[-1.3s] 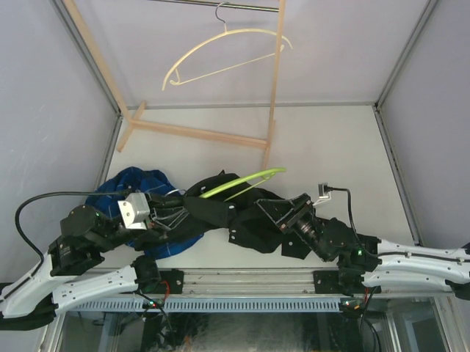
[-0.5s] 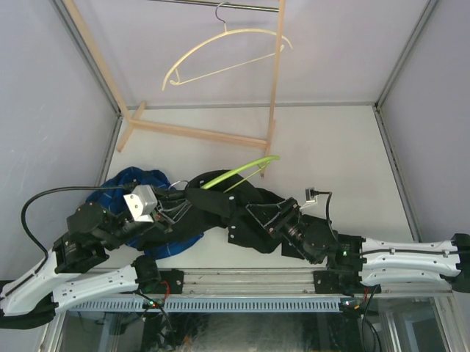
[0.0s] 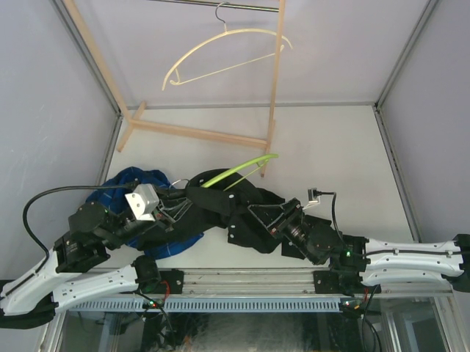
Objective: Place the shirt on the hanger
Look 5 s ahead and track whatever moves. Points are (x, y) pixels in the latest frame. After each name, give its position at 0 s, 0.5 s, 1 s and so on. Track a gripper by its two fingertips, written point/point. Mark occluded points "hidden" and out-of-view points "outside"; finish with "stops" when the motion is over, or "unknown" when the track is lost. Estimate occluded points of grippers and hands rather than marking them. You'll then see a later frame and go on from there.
black button-up shirt: (231, 215) (233, 216) (236, 216) (239, 217) stops
green plastic hanger: (202, 197) (203, 202) (205, 206) (206, 210) (207, 211) (208, 211) (211, 212) (213, 212) (202, 213) stops
robot's left gripper: (200, 190)/(201, 192) (200, 190)/(201, 192) (200, 196)/(202, 199) (202, 206)/(203, 209) (203, 208)/(204, 211) (204, 208)/(205, 211) (207, 208)/(208, 210) (213, 207)/(214, 210) (200, 209)/(201, 212) stops
robot's right gripper: (250, 207)/(253, 211) (250, 208)/(251, 209) (259, 202)/(259, 203) (274, 192)/(274, 193) (278, 194)/(278, 194) (282, 191)/(283, 191) (286, 190)/(287, 190) (291, 192)/(292, 192) (313, 184)/(315, 184) (297, 186)/(306, 186) (278, 191)/(285, 193)

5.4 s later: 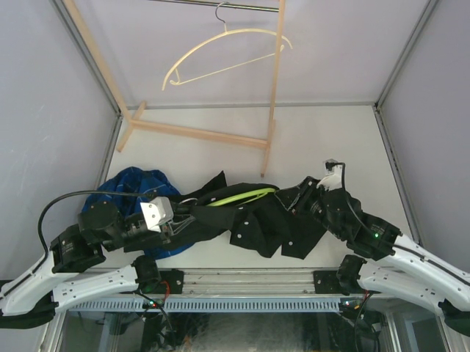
black button-up shirt: (240, 220) (240, 220) (242, 219) (243, 219) (243, 215) (240, 209) (238, 203) (235, 209) (235, 215) stops
green plastic hanger: (203, 213) (203, 213) (206, 213) (210, 212) (211, 207) (209, 197) (206, 188) (200, 202) (224, 230) (225, 234) (222, 234)
robot's left gripper: (202, 209)/(203, 212) (202, 210)/(203, 212) (204, 209)/(205, 211) (210, 207)/(211, 210) (216, 207)/(217, 210) (217, 205)/(218, 207) (203, 181)/(205, 183) (199, 196)/(200, 198) (225, 228)/(225, 230) (224, 232)/(224, 235) (222, 233)/(222, 236)
robot's right gripper: (277, 191)/(282, 193) (278, 192)/(279, 192) (284, 187)/(285, 187) (290, 185)/(291, 185) (274, 190)/(275, 190) (253, 204)/(254, 203) (244, 225)/(245, 223) (294, 216)/(299, 202) (260, 234)/(260, 225) (248, 237)/(247, 227) (244, 238)/(243, 229)

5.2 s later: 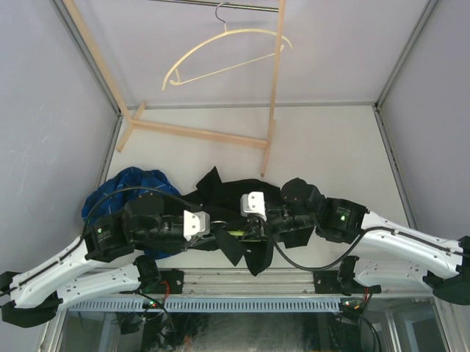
black button-up shirt: (232, 216) (241, 218) (247, 219) (257, 221) (261, 221) (259, 221) (257, 220) (254, 221) (252, 223) stops
green plastic hanger: (221, 235) (245, 224) (258, 222) (271, 221) (273, 219) (268, 215) (266, 214) (262, 216) (258, 221) (249, 225) (248, 228)
robot's left gripper: (221, 232)/(221, 235) (206, 204)/(214, 236) (176, 200)/(190, 223) (177, 207)/(179, 209) (167, 192)/(187, 215) (179, 176)/(199, 193) (176, 182)/(177, 182) (169, 183)/(169, 183) (167, 182)/(186, 199) (209, 195)/(216, 221) (226, 220)/(226, 223)
robot's right gripper: (242, 233)/(242, 231) (269, 225)/(270, 223) (287, 226)/(287, 224) (303, 227)/(304, 225) (308, 222)/(309, 220) (298, 221)/(298, 219) (299, 221)/(299, 219) (301, 220)/(301, 218) (295, 221)/(295, 219) (279, 226)/(279, 224) (277, 226)/(277, 223)

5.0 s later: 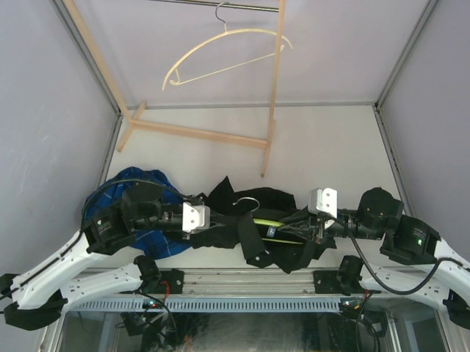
black button-up shirt: (251, 225) (251, 225) (253, 225) (257, 221) (266, 209) (273, 200) (279, 191) (285, 183) (287, 177) (281, 191) (274, 210)
green plastic hanger: (248, 228) (249, 228) (249, 227) (257, 215) (275, 188) (286, 170) (295, 155) (305, 141) (305, 133) (281, 154) (252, 183)
robot's left gripper: (226, 220)/(226, 223) (224, 219)/(224, 222) (224, 219)/(224, 221) (209, 196)/(216, 223) (173, 171)/(199, 190) (186, 166)/(195, 172) (179, 154)/(179, 154) (163, 150)/(163, 150) (156, 150)/(158, 150) (163, 154)/(186, 176) (200, 162)/(210, 187)
robot's right gripper: (277, 226)/(277, 223) (282, 225)/(285, 201) (247, 210)/(249, 202) (258, 202)/(258, 200) (279, 164)/(279, 162) (296, 146)/(296, 145) (309, 115)/(309, 114) (317, 110)/(317, 109) (319, 107)/(319, 106) (288, 116)/(288, 115) (237, 181)/(237, 180)

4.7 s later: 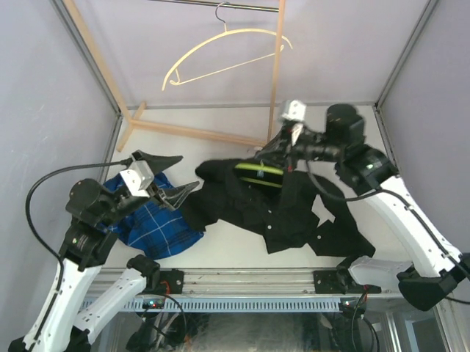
black button-up shirt: (275, 205) (274, 214) (274, 217) (273, 218) (271, 221) (270, 223) (269, 226) (265, 221) (260, 212) (253, 198) (255, 168)
green plastic hanger: (260, 175) (244, 192) (239, 199) (237, 204) (235, 210) (234, 215) (230, 218) (233, 199) (239, 173) (239, 153) (258, 111)
robot's left gripper: (184, 158)/(199, 180) (212, 175)/(216, 198) (222, 182)/(224, 193) (224, 192)/(224, 192) (222, 196)/(222, 196) (220, 202)/(220, 202) (215, 207)/(215, 207) (210, 196)/(211, 212) (181, 173)/(200, 191) (156, 153)/(183, 157) (150, 163)/(177, 166)
robot's right gripper: (256, 154)/(256, 153) (232, 181)/(232, 179) (227, 193)/(227, 192) (227, 193)/(227, 188) (259, 211)/(260, 190) (275, 223)/(279, 200) (269, 224)/(271, 209) (274, 223)/(274, 221) (275, 201)/(276, 200) (264, 186)/(266, 185) (272, 150)/(275, 149)

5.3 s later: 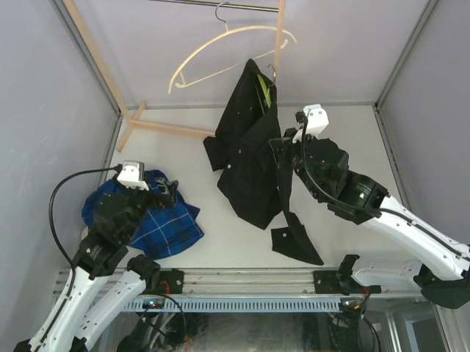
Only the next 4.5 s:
black button-up shirt: (256, 160) (261, 167) (263, 163) (265, 147) (275, 183) (282, 187) (286, 196) (278, 212) (275, 226) (275, 229)
green plastic hanger: (263, 99) (277, 110) (277, 106) (275, 88) (292, 142) (311, 151) (316, 164) (286, 189) (269, 217) (273, 217)
wooden clothes rack: (192, 82) (192, 82) (192, 82) (192, 82) (192, 82) (192, 82) (192, 82) (192, 82) (209, 81) (252, 88)
cream plastic hanger: (228, 50) (225, 50) (222, 52) (225, 51) (222, 51) (222, 51) (224, 51) (224, 51) (234, 49) (284, 61)
robot's left gripper: (150, 178)/(177, 180) (152, 181)/(178, 184) (152, 182)/(178, 184) (151, 181)/(177, 184) (166, 165)/(190, 168) (173, 159)/(196, 161) (212, 140)/(235, 144) (234, 96)/(258, 95) (266, 89)/(288, 90) (318, 107)/(338, 117)
robot's right gripper: (274, 139)/(277, 139) (287, 151)/(289, 151) (291, 152)/(293, 151) (285, 132)/(288, 131) (309, 183)/(310, 182) (320, 196)/(322, 196) (335, 196)/(337, 196) (314, 223)/(315, 221) (305, 244)/(306, 242) (312, 249)/(313, 247)

